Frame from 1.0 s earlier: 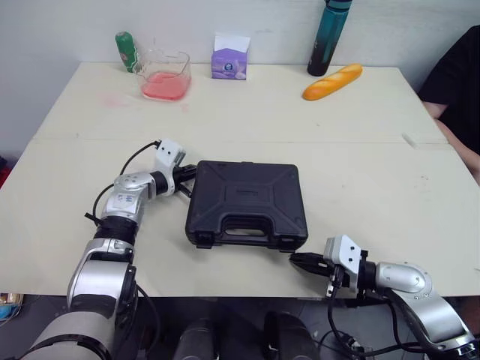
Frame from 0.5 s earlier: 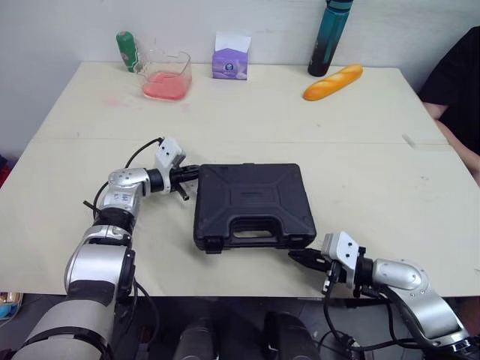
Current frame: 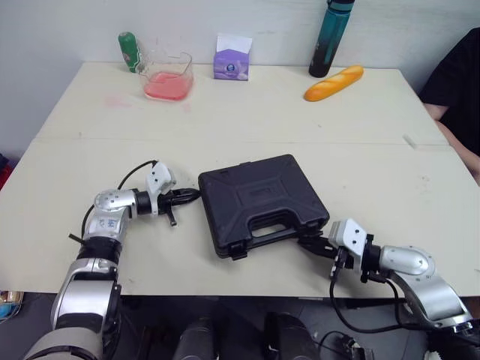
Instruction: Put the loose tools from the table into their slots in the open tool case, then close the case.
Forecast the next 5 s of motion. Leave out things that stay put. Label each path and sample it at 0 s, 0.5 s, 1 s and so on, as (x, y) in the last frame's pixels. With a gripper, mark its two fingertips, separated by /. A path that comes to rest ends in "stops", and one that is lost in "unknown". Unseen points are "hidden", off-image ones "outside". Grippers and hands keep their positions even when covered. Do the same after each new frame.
left gripper: (200, 192)/(200, 195) (204, 183)/(204, 187) (208, 174)/(208, 178) (204, 181)/(204, 185) (195, 198)/(195, 201) (252, 175)/(252, 178) (282, 178)/(281, 181) (304, 187)/(303, 191) (312, 193)/(311, 196) (311, 194)/(309, 197) (309, 194)/(307, 197)
right gripper: (298, 242)/(299, 239) (304, 238)/(305, 235) (310, 233)/(312, 230) (311, 228)/(313, 225) (308, 223)/(310, 220) (337, 220)/(339, 217) (340, 222)/(342, 218) (337, 225)/(339, 221) (328, 221)/(330, 217) (318, 216)/(320, 213) (318, 212)/(320, 209)

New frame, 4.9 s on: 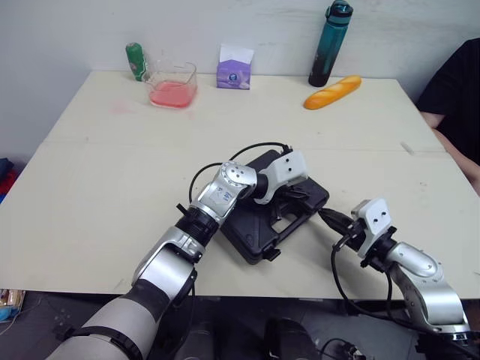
left gripper: (309, 194)/(307, 197) (307, 193)/(305, 196) (300, 183)/(299, 186) (288, 181)/(288, 185) (262, 216)/(262, 220) (260, 234)/(259, 238) (260, 236)/(259, 240) (260, 236)/(259, 240) (258, 236)/(257, 240) (257, 236)/(256, 240) (212, 221)/(212, 225)
right gripper: (318, 212)/(320, 209) (317, 209)/(319, 206) (330, 218)/(332, 215) (335, 233)/(337, 229) (309, 264)/(310, 260) (283, 267)/(285, 263) (274, 264)/(275, 261) (273, 260)/(274, 256) (271, 257)/(273, 253) (270, 256)/(272, 252) (318, 239)/(319, 234)

